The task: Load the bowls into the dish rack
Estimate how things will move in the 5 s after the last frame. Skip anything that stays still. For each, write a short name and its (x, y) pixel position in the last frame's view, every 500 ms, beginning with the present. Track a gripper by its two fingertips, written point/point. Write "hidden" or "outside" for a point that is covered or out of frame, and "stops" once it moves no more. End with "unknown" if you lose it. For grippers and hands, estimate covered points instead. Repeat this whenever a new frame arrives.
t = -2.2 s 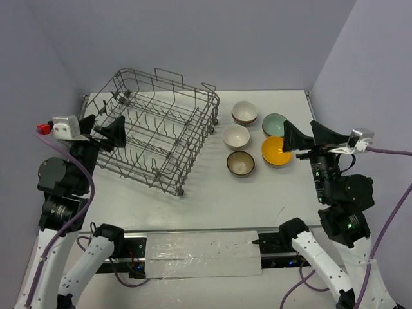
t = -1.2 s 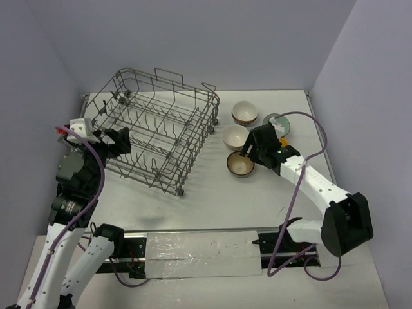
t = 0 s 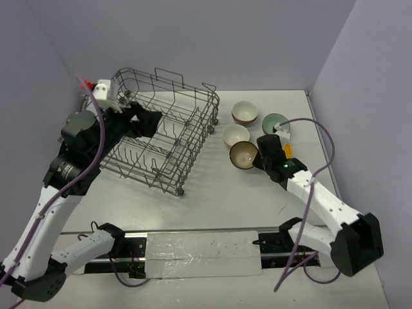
brown patterned bowl: (244, 155) (246, 144) (248, 136) (248, 136) (247, 136) (220, 111) (162, 80) (115, 72) (106, 81) (104, 84) (105, 86)
robot's left gripper: (138, 110)/(161, 113) (211, 119)/(234, 127) (228, 125)/(244, 131) (228, 129)/(239, 132) (232, 130)/(233, 130) (222, 121)/(222, 121) (120, 60)/(120, 61) (109, 72)/(109, 72) (97, 69)/(98, 69) (100, 75)/(100, 76) (102, 76)/(102, 76)
robot's right gripper: (257, 158)/(258, 158) (260, 135)/(261, 136) (262, 137)/(263, 137) (262, 137)/(263, 137) (261, 137)/(262, 137) (247, 134)/(269, 137) (250, 127)/(271, 128) (242, 128)/(265, 129) (240, 131)/(263, 131) (239, 134)/(262, 134) (239, 136)/(262, 135)

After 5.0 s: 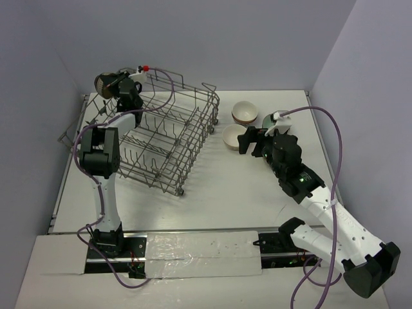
brown patterned bowl: (105, 86) (107, 88) (109, 90) (109, 91) (109, 91) (109, 91) (108, 91) (107, 91) (108, 93) stops
robot's left gripper: (102, 76)/(102, 76) (103, 78)/(103, 79) (107, 82)/(107, 82) (108, 82)/(108, 82) (109, 83)/(109, 83) (109, 83)/(109, 83) (106, 82)/(106, 82) (106, 82)/(106, 83) (109, 85)/(109, 85) (110, 86)/(110, 87) (109, 90)/(110, 92)

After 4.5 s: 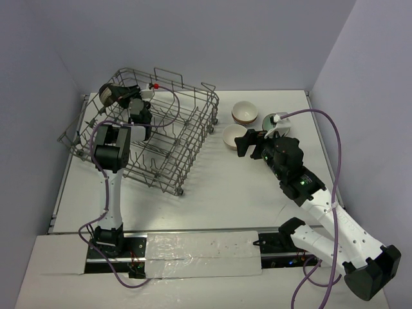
robot's left gripper: (110, 86)/(110, 87) (110, 89)/(111, 92) (106, 86)/(107, 87) (103, 85)/(104, 86) (102, 85)/(104, 86) (102, 84)/(103, 85) (102, 85)/(103, 86) (104, 81)/(105, 83) (104, 82)/(105, 84) stops

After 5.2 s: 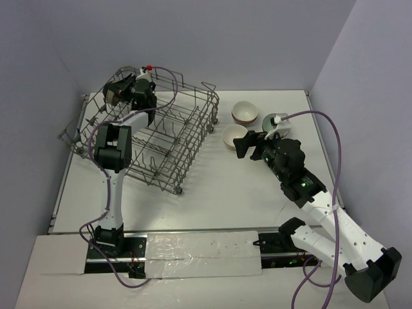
brown patterned bowl: (112, 94) (116, 96) (119, 99) (121, 102) stops
robot's left gripper: (107, 85)/(108, 86) (112, 88)/(114, 89) (112, 87)/(117, 92) (113, 90)/(119, 97) (111, 87)/(123, 95) (99, 72)/(119, 76) (93, 98)/(119, 91) (105, 121)/(129, 114) (117, 124)/(141, 120) (146, 117)/(170, 116) (201, 121)/(224, 125)
robot's right gripper: (235, 139)/(256, 137) (235, 139)/(256, 136) (235, 139)/(256, 136) (235, 139)/(256, 136) (235, 139)/(257, 137) (239, 131)/(262, 131) (245, 132)/(264, 140) (239, 134)/(255, 141) (244, 140)/(251, 143) (253, 140)/(254, 141) (251, 130)/(253, 130)

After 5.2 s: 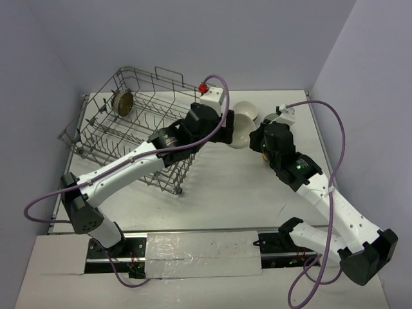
cream bowl: (239, 131) (239, 132) (228, 128) (176, 102) (145, 96) (125, 91) (129, 98) (131, 99) (133, 100) (137, 104) (139, 108)
robot's left gripper: (211, 122)/(233, 127) (221, 126)/(223, 127) (212, 121)/(212, 121) (123, 74)/(123, 74) (116, 79)/(116, 79) (122, 82)/(122, 82) (127, 88)/(127, 88) (130, 89)/(130, 89) (129, 90)/(131, 92) (129, 91)/(136, 98) (128, 92)/(139, 103)
robot's right gripper: (252, 133)/(253, 134) (252, 135)/(253, 135) (236, 129)/(255, 133) (235, 135)/(256, 136) (236, 139)/(257, 139) (237, 140)/(258, 140) stops

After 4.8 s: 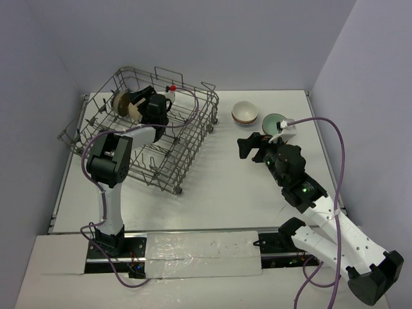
green bowl: (276, 126) (276, 126) (276, 126) (276, 126) (276, 126) (276, 126) (276, 126) (273, 124) (265, 127) (239, 137) (230, 144)
robot's left gripper: (129, 94)/(139, 104) (126, 92)/(140, 104) (119, 87)/(140, 94) (97, 95)/(123, 89) (110, 122)/(134, 117) (117, 124)/(141, 121) (118, 124)/(142, 121) stops
robot's right gripper: (240, 139)/(261, 139) (240, 139)/(261, 139) (241, 137)/(263, 138) (264, 122)/(284, 132) (286, 124)/(298, 136) (285, 127)/(294, 135) (285, 129)/(291, 132) (285, 130)/(287, 131) (275, 132)/(277, 133) (248, 136)/(250, 136) (241, 149)/(243, 150)

